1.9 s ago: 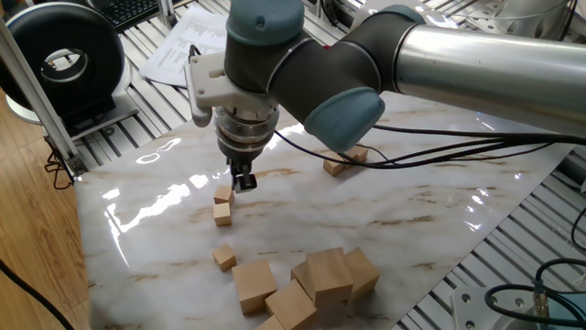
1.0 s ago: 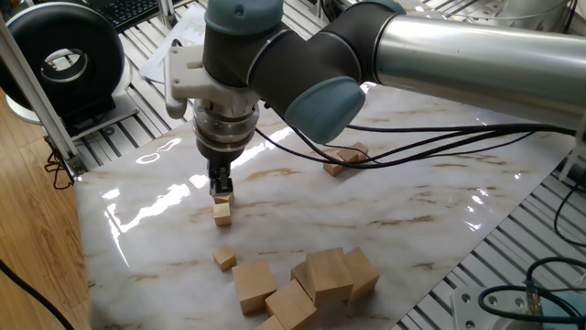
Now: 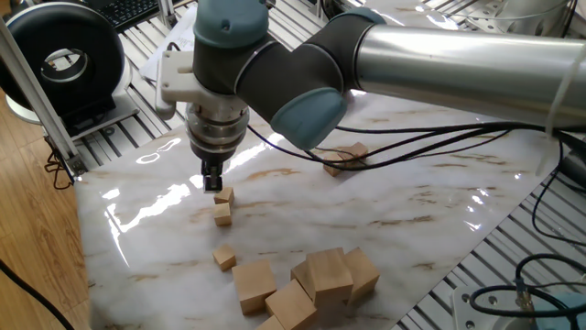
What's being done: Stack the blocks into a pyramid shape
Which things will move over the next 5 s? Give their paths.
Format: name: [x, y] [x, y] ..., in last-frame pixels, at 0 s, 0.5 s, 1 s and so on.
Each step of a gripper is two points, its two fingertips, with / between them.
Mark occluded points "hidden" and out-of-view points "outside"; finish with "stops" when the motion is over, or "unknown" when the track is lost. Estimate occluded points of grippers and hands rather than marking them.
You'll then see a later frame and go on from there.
small pale wooden cube: [223, 214] [223, 214] [223, 214] [223, 214] [223, 214] [225, 214] [230, 213] [236, 211] [237, 212] stops
gripper: [210, 190]/[209, 167] [206, 197]/[208, 174] [204, 210]/[206, 186] [195, 219]/[198, 196] [195, 222]/[197, 201] [201, 221]/[203, 201] [212, 218]/[212, 197] [221, 217]/[220, 196] [221, 222]/[221, 201] [224, 224]/[224, 209] [226, 222]/[226, 209]

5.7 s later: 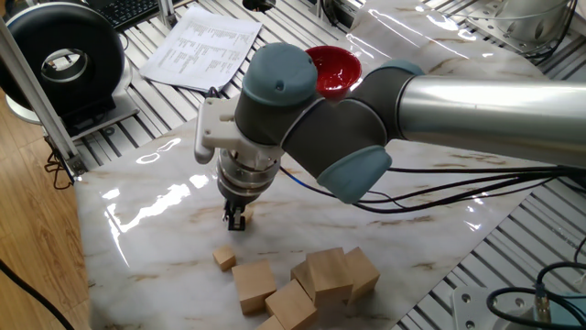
gripper: [229, 221]/[230, 209] [231, 220]/[232, 208] [235, 221]/[235, 208] [242, 222]/[241, 209] [244, 220]/[244, 207] [235, 210]/[234, 197] [229, 206]/[228, 192] [234, 214]/[234, 201] [231, 212]/[233, 196] [229, 210]/[235, 193] [232, 212]/[240, 194]

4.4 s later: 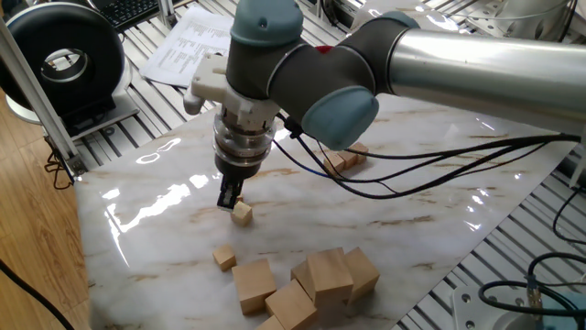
gripper: [227, 210]/[233, 194] [231, 212]/[239, 193] [240, 214]/[248, 198] [236, 219]/[247, 203] [235, 220]/[246, 204] [236, 218]/[247, 203] [235, 218]/[246, 204] [234, 218]/[244, 205] [236, 217]/[244, 206] [238, 215]/[243, 209] [242, 211]/[242, 211]

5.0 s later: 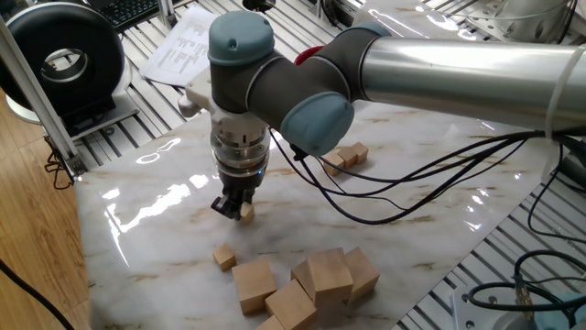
small pale wooden cube: [244, 213] [248, 208] [251, 204] [253, 199] [254, 194] [252, 189] [249, 184] [240, 173] [238, 163] [251, 151] [269, 139]
gripper: [241, 212]/[242, 211] [247, 205]/[247, 205] [249, 203]/[249, 203] [250, 197]/[250, 197] [253, 192]/[254, 192] [251, 190]/[252, 189] [247, 184]/[247, 183] [233, 168]/[233, 168] [234, 163]/[234, 163] [245, 151]/[246, 151] [266, 136]/[267, 136]

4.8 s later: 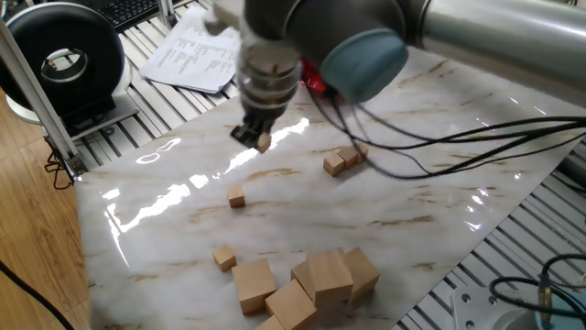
small pale wooden cube: [261, 142] [282, 134] [301, 128] [310, 124] [301, 122] [297, 122] [315, 138] [329, 147] [331, 148] [331, 146] [331, 143]
gripper: [259, 140]/[259, 140] [280, 131]/[281, 131] [300, 125]/[301, 125] [312, 123]/[312, 122] [301, 114]/[301, 114] [293, 121]/[292, 121] [312, 141]/[312, 141] [330, 149]/[330, 149] [333, 149]/[333, 149] [330, 147]/[329, 146] [329, 144]/[329, 144]

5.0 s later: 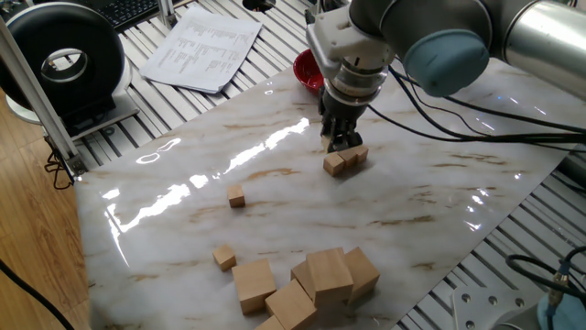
small pale wooden cube: [331, 143] [331, 142] [334, 135] [341, 134] [347, 133] [351, 133] [353, 139] [359, 147] [365, 151] [371, 154] [377, 158]
gripper: [329, 144]/[329, 144] [329, 145]/[328, 144] [333, 136]/[333, 136] [340, 131]/[340, 131] [347, 131]/[347, 130] [349, 134]/[349, 134] [351, 138]/[350, 138] [357, 147]/[357, 147] [363, 157]/[363, 156] [373, 159]/[372, 159] [376, 160]/[376, 159]

